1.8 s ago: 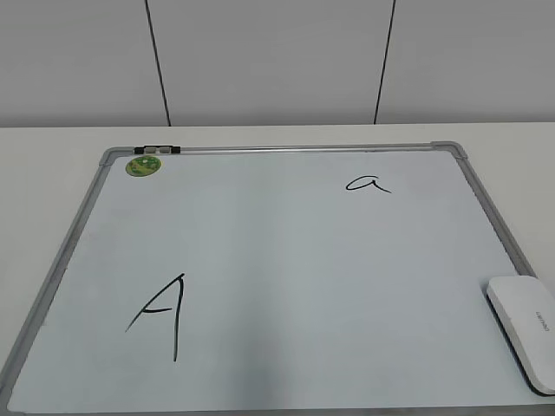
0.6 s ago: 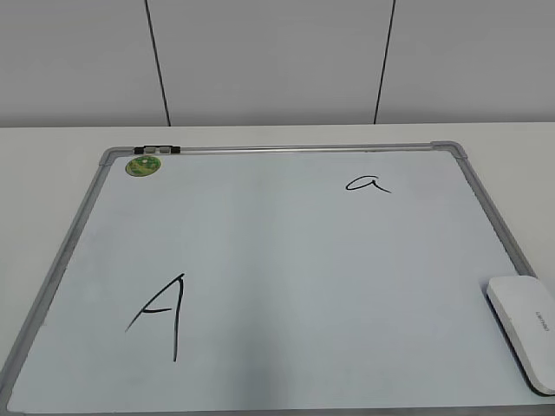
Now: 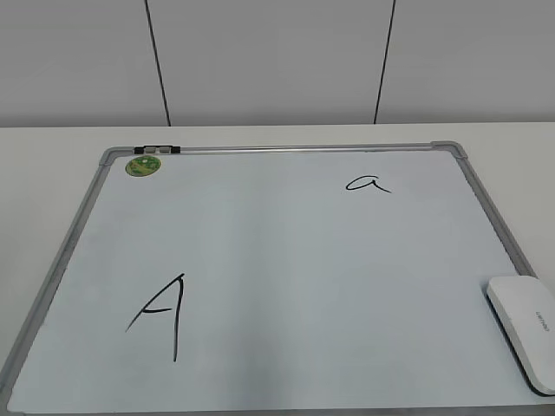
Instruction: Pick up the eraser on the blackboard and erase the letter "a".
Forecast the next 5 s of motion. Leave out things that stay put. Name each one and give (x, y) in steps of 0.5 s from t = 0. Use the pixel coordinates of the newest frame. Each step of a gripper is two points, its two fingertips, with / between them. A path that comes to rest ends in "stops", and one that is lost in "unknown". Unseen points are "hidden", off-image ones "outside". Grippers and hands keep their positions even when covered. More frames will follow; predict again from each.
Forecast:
robot's left gripper: outside outside outside/(36, 190) (22, 230)/(70, 232) (43, 238)/(86, 239) (62, 242)/(93, 238) (78, 234)/(102, 230) (84, 232)/(101, 228) (90, 239)/(105, 235) (96, 242)/(105, 240) (96, 242)/(104, 239)

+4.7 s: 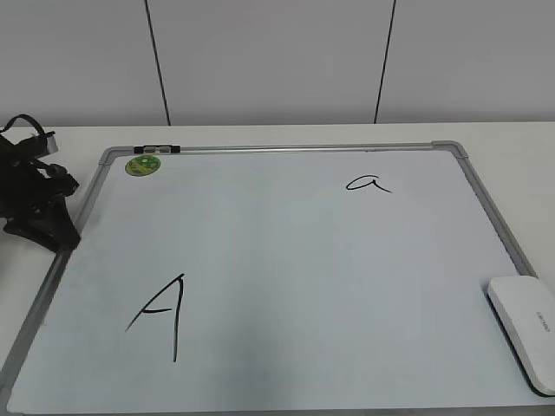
robot's right gripper: outside outside outside outside outside (553, 301)/outside (529, 324)/outside (516, 341)/outside stops

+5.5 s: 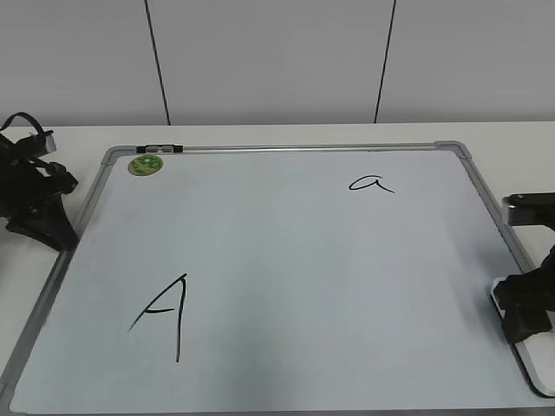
white board eraser: (538, 335) (547, 282) (527, 203) (460, 181) (419, 180) (403, 185) (385, 189) (350, 197) (361, 193) (395, 186) (423, 154)
robot's right gripper: (513, 341)/outside (522, 291)/outside (505, 206)/(552, 199) (439, 181)/(478, 177) (381, 177)/(414, 171) (379, 188)/(410, 182) (363, 191)/(395, 185) (324, 204)/(355, 193) (345, 198)/(375, 186) (381, 189)/(412, 180) (397, 182)/(430, 175)

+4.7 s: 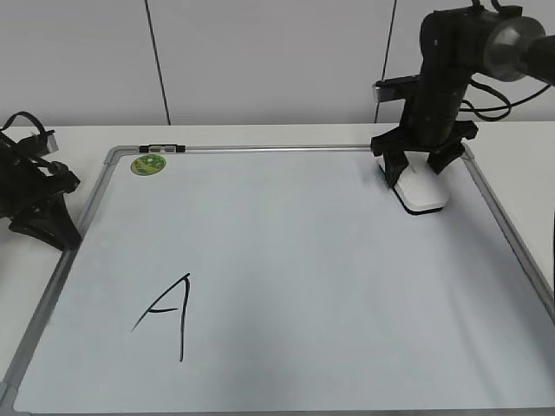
white board eraser: (413, 182) (432, 133) (460, 155) (492, 195) (504, 217) (496, 221) (494, 228) stops
robot's left gripper: (101, 240)/(103, 239) (101, 240)/(104, 239) (101, 240)/(104, 239) (101, 240)/(104, 239) (101, 240)/(104, 239) (102, 240)/(104, 239) (102, 240)/(104, 239) (101, 240)/(105, 239) (91, 223)/(120, 212) (55, 134)/(92, 127) (32, 73)/(76, 70)
robot's right gripper: (395, 186)/(427, 179) (406, 140)/(441, 132) (453, 171)/(494, 163) (489, 218)/(533, 216) (475, 220)/(516, 219) (470, 227)/(510, 226) (466, 233)/(508, 232) (464, 222)/(509, 221) (474, 188)/(520, 186) (493, 125)/(544, 122) outside

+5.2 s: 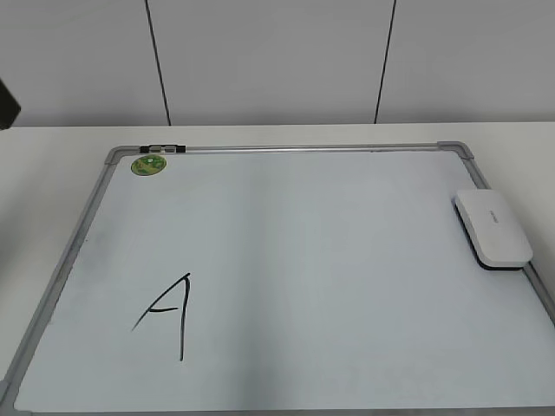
robot's left gripper: (7, 101)/(55, 98) outside outside outside outside outside outside outside outside outside outside

